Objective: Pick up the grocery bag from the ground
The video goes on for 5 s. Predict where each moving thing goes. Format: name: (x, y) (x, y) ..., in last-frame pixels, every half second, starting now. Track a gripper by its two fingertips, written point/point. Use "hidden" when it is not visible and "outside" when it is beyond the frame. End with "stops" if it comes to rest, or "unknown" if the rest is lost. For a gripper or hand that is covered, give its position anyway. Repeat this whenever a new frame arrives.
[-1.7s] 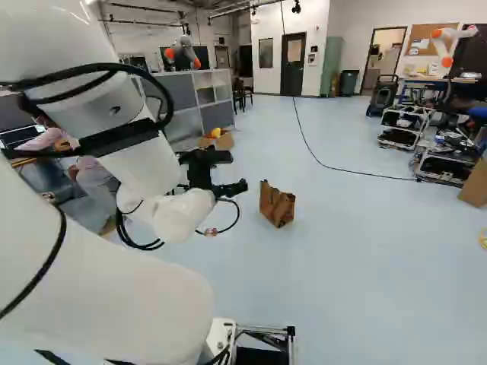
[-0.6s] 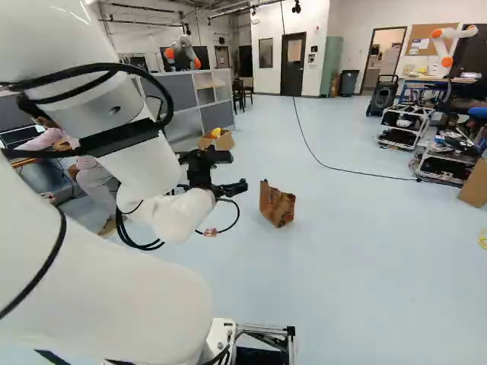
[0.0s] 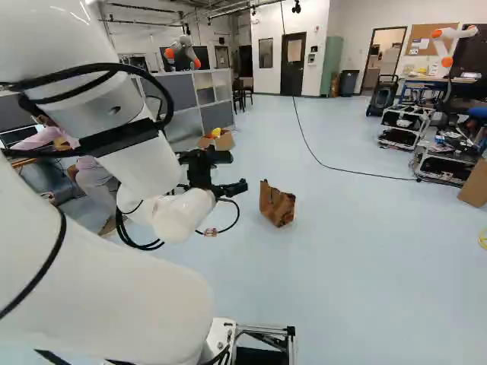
brown paper grocery bag: (277, 205) (277, 205) (275, 206) (271, 212) (271, 225) (269, 240) (258, 252) (248, 261) (238, 270) stops
robot's right gripper: (211, 180)/(244, 181) (211, 180)/(244, 181) (211, 180)/(244, 181) (211, 180)/(244, 181) (211, 180)/(244, 181) (211, 180)/(244, 181) (211, 180)/(244, 181) (211, 180)/(244, 181) (211, 180)/(244, 181) (211, 184)/(244, 185) (213, 197)/(245, 198)

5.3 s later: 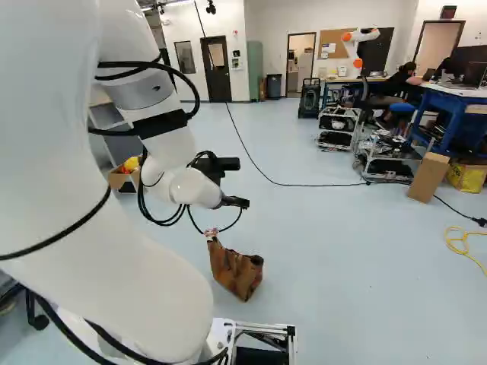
robot's right gripper: (214, 206)/(246, 207) (214, 219)/(246, 220) (216, 222)/(246, 224) (220, 227)/(248, 228) (224, 232)/(250, 233) (226, 238)/(251, 240) (230, 242)/(249, 254) (236, 245)/(244, 264) (242, 250)/(238, 270) (245, 255)/(235, 274) (243, 261)/(237, 272)

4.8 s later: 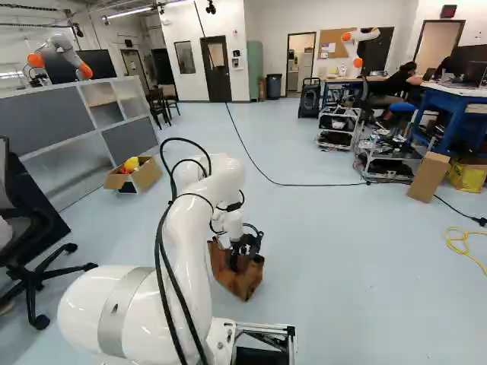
brown paper grocery bag: (236, 271) (236, 273) (236, 273) (236, 270) (234, 262) (232, 254) (231, 238) (231, 217) (228, 188) (227, 164) (228, 162)
robot's right gripper: (244, 257)/(236, 274) (241, 265)/(239, 268) (241, 266)/(240, 267) (240, 264)/(239, 265) (239, 256)/(238, 257) (238, 247)/(237, 248) (237, 232)/(236, 233) (236, 211)/(235, 213) (235, 181)/(234, 183) (232, 158)/(232, 159) (232, 157)/(231, 158)

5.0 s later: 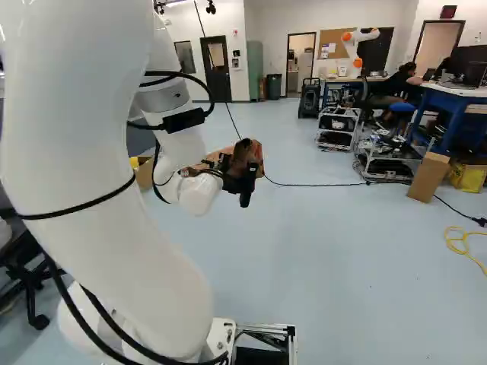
brown paper grocery bag: (228, 162) (230, 163) (232, 163) (233, 165) (235, 168) (236, 171) (234, 176) (232, 180) (231, 184) (230, 187) (230, 188)
robot's right gripper: (232, 157)/(231, 158) (232, 157)/(231, 159) (231, 159)/(231, 160) (231, 161)/(231, 162) (230, 164)/(231, 165) (230, 168)/(231, 169) (229, 172)/(230, 173) (228, 175)/(230, 176) (228, 178)/(230, 178) stops

